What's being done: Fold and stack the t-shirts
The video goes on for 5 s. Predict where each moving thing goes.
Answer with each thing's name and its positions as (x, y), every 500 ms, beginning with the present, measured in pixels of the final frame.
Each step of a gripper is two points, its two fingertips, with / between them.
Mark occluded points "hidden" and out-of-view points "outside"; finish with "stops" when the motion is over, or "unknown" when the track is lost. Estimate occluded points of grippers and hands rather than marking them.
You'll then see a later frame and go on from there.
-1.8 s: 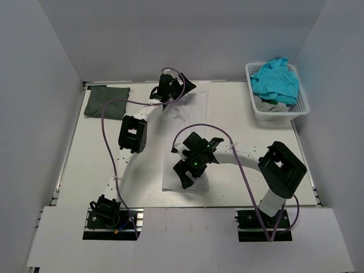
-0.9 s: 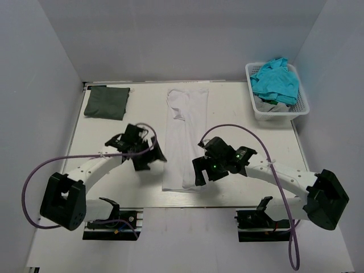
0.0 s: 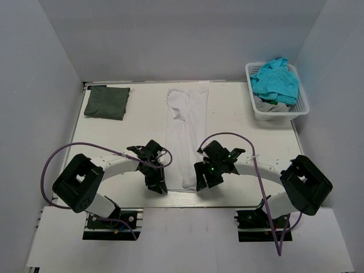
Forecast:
white t-shirt: (186, 140) (187, 142) (188, 137) (189, 130) (187, 123) (187, 121) (187, 121) (187, 121) (187, 120) (188, 120) (189, 119)
robot's left gripper: (162, 192)/(167, 191) (165, 194)/(165, 194) (173, 173)/(173, 173) (172, 139)/(172, 139) (170, 125)/(170, 125) (163, 117)/(177, 112) (153, 119)/(169, 113) (147, 140)/(163, 135) (144, 139)/(161, 133) (145, 138)/(162, 133) (148, 138)/(165, 134)
robot's right gripper: (197, 189)/(206, 187) (203, 191)/(203, 191) (198, 176)/(198, 176) (201, 146)/(201, 146) (202, 127)/(202, 127) (195, 119)/(209, 120) (198, 123)/(212, 124) (193, 118)/(206, 119) (195, 118)/(195, 118) (195, 119)/(203, 120) (193, 110)/(206, 111)

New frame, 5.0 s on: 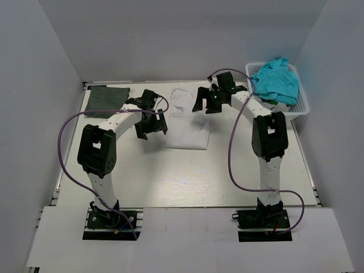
white t-shirt: (189, 119) (189, 119) (189, 118) (190, 120) (191, 142) (193, 165) (193, 167) (196, 160) (200, 153) (206, 148) (206, 147)
robot's left gripper: (148, 139)/(164, 134) (154, 145)/(168, 140) (163, 146)/(169, 144) (169, 146)/(169, 146) (165, 163)/(165, 163) (164, 165)/(164, 165) (169, 150)/(169, 150) (178, 135)/(178, 135) (186, 126)/(186, 126) (185, 125)/(199, 119) (187, 116)/(203, 112)
robot's right gripper: (193, 111)/(205, 112) (197, 134)/(210, 136) (199, 147)/(208, 149) (202, 147)/(202, 147) (210, 167)/(210, 167) (213, 180)/(213, 180) (210, 178)/(210, 178) (214, 160)/(214, 160) (221, 151)/(221, 151) (224, 133)/(232, 141) (228, 126)/(241, 132)

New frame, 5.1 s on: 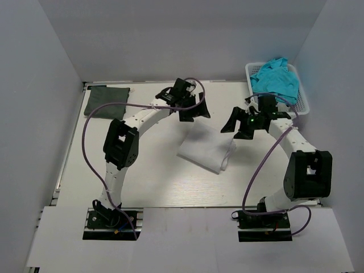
white t-shirt: (206, 147) (204, 154) (201, 159) (201, 158) (200, 156) (201, 154) (201, 152) (201, 152) (202, 154) stops
robot's left gripper: (194, 121)/(209, 117) (186, 155)/(201, 152) (176, 146)/(194, 144) (179, 142)/(184, 142) (181, 138)/(181, 138) (181, 139)/(181, 139) (168, 132)/(185, 129) (182, 153)/(198, 150) (181, 163)/(196, 161) (178, 160)/(194, 159) (174, 144)/(192, 144)
robot's right gripper: (222, 131)/(234, 137) (215, 146)/(226, 154) (214, 144)/(227, 147) (218, 143)/(220, 144) (221, 142)/(221, 142) (221, 144)/(221, 144) (215, 129)/(227, 132) (206, 155)/(214, 158) (209, 163)/(215, 168) (214, 159)/(221, 164) (223, 141)/(235, 141)

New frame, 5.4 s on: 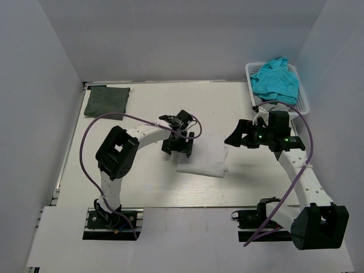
white t-shirt: (202, 155) (205, 156) (207, 156) (175, 140) (142, 117) (128, 105) (121, 97) (116, 99) (111, 101) (107, 101) (107, 101)
robot's left gripper: (172, 154)/(189, 156) (183, 151)/(198, 153) (192, 150)/(192, 150) (161, 131)/(161, 131) (132, 105)/(132, 105) (117, 92)/(117, 92) (112, 85)/(112, 85) (101, 90)/(101, 90) (86, 94)/(103, 95) (82, 93)/(100, 88) (129, 135)/(146, 129)
robot's right gripper: (225, 141)/(238, 142) (225, 141)/(238, 142) (226, 141)/(239, 142) (229, 141)/(243, 142) (229, 140)/(243, 142) (225, 133)/(238, 136) (223, 128)/(236, 132) (222, 125)/(235, 129) (220, 123)/(232, 128) (220, 121)/(232, 125) (228, 145)/(242, 149)

